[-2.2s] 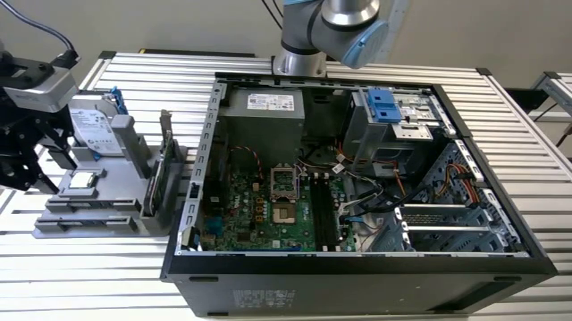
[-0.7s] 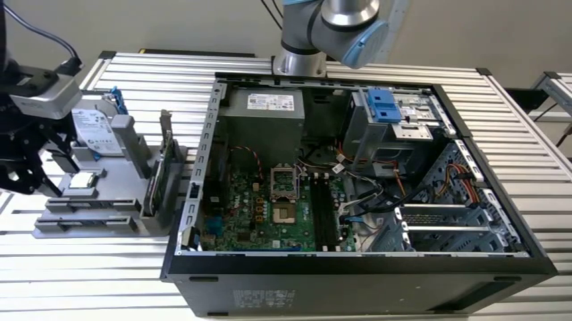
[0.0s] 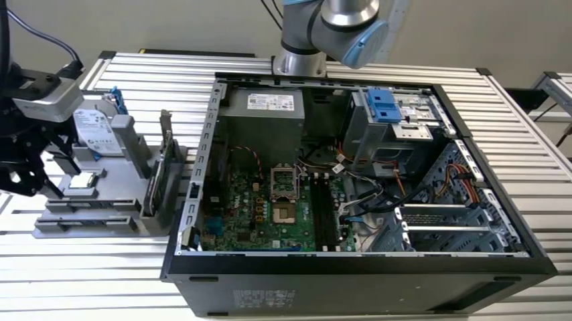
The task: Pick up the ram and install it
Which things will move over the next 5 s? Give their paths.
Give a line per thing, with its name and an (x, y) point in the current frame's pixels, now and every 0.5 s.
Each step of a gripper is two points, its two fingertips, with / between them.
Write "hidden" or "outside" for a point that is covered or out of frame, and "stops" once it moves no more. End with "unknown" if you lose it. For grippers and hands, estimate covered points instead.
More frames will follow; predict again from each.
gripper: (37, 208)/(74, 158) (38, 210)/(75, 159) (40, 211)/(76, 161) (41, 212)/(77, 162) (42, 213)/(78, 163) (44, 215)/(79, 165) (45, 216)/(80, 166) (46, 217)/(81, 168) (48, 219)/(82, 170) stops

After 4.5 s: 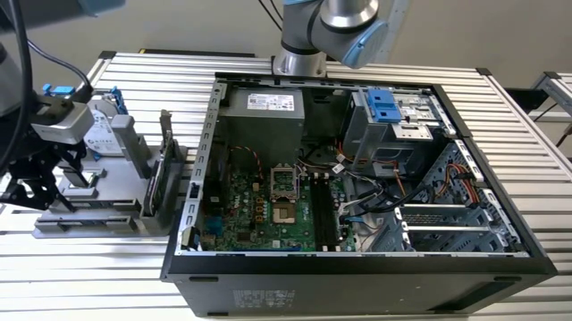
gripper: (49, 221)/(83, 172) (49, 222)/(82, 173) (50, 224)/(82, 175) (52, 225)/(82, 176) (54, 226)/(82, 177) (54, 230)/(81, 180) (55, 233)/(82, 183) (56, 236)/(83, 186) (58, 238)/(84, 188) (59, 242)/(85, 192) (61, 245)/(86, 195)

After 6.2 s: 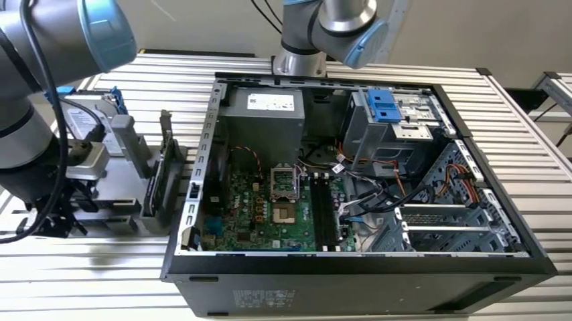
gripper: (67, 247)/(91, 198) (69, 248)/(93, 199) (70, 249)/(94, 200) (70, 249)/(94, 200) (86, 227)/(86, 227) stops

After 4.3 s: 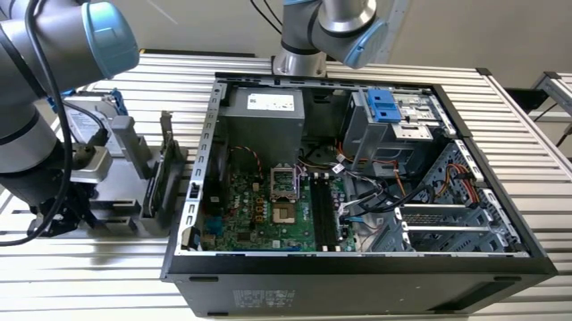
RAM stick: (84, 222) (84, 221) (83, 221) (83, 220) (82, 220) (81, 219) (80, 218) (79, 217) (78, 215) stops
gripper: (87, 228)/(87, 228) (87, 228)/(87, 228) (87, 228)/(87, 228) (85, 226)/(85, 226) (83, 224)/(83, 224) (81, 221)/(81, 221) (80, 220)/(80, 220) (79, 220)/(79, 220) stops

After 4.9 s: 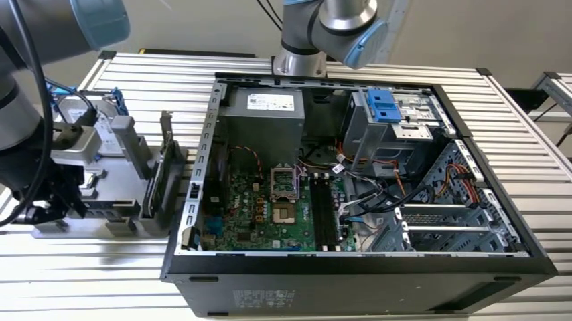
RAM stick: (76, 213) (75, 212) (74, 211) (73, 209) (72, 207) (71, 206) (70, 204) (68, 203) (67, 202) stops
gripper: (77, 217)/(77, 217) (75, 216)/(75, 216) (74, 213)/(74, 213) (72, 212)/(72, 212) (71, 211)/(71, 211) (69, 209)/(69, 209) (68, 207)/(68, 207) (67, 206)/(67, 206) (66, 205)/(66, 205) stops

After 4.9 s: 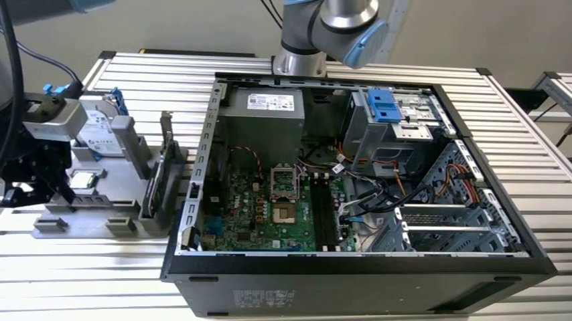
RAM stick: (65, 199) (64, 197) (62, 195) (60, 193) (59, 191) (57, 189) (56, 187) (55, 185) (54, 183) stops
gripper: (64, 203)/(64, 203) (62, 201)/(62, 201) (61, 200)/(61, 200) (59, 198)/(59, 198) (57, 195)/(57, 195) (54, 192)/(54, 192) (52, 190)/(52, 190) (50, 188)/(50, 188) (49, 186)/(49, 186) (47, 185)/(47, 185) (45, 183)/(45, 183)

